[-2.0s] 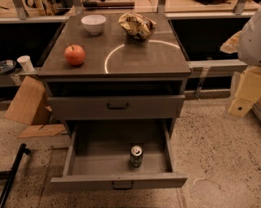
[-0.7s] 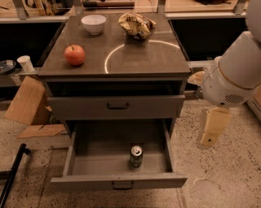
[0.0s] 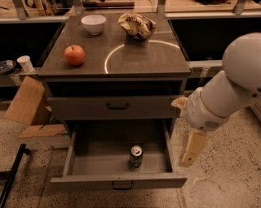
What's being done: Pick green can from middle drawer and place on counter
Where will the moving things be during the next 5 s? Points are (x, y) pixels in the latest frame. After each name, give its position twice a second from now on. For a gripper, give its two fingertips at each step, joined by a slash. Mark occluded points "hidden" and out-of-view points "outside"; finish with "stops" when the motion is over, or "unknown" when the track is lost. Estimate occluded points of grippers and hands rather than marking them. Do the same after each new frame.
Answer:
robot gripper: (171, 104)/(183, 165) (169, 128)/(176, 181) (166, 138)/(171, 187) (163, 142)/(166, 187) (157, 141)/(160, 185) (154, 139)/(155, 181) (152, 136)/(151, 175) (148, 135)/(144, 172) (144, 134)/(139, 170) (137, 141)/(133, 162) (134, 144)/(131, 160)

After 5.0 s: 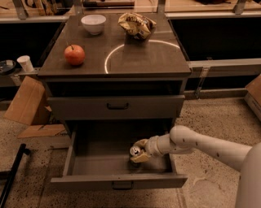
green can: (135, 156) (137, 154) (140, 148) (143, 144) (146, 136) (150, 123) (153, 110) (153, 106) (153, 92) (154, 73) (153, 59)
robot gripper: (134, 144)/(131, 160) (135, 142)/(133, 157) (138, 137)/(137, 153) (141, 133)/(141, 149) (144, 124)/(144, 142) (147, 111)/(148, 130) (150, 96)/(150, 116) (149, 92)/(149, 112) (150, 78)/(149, 97) (151, 58)/(148, 75) (152, 44)/(148, 59)

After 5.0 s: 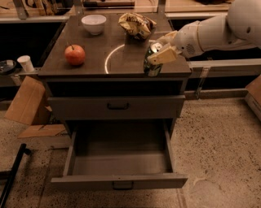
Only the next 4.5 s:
green can: (153, 59) (154, 51) (153, 48) (152, 46) (150, 41) (148, 43) stops
robot gripper: (152, 44)/(148, 59) (151, 35)/(147, 49) (150, 32)/(146, 44) (148, 30)/(144, 42) (146, 27)/(141, 36) (144, 28)/(140, 35) (143, 28)/(139, 36) (143, 27)/(138, 36) (142, 24)/(136, 38) (142, 21)/(136, 37)

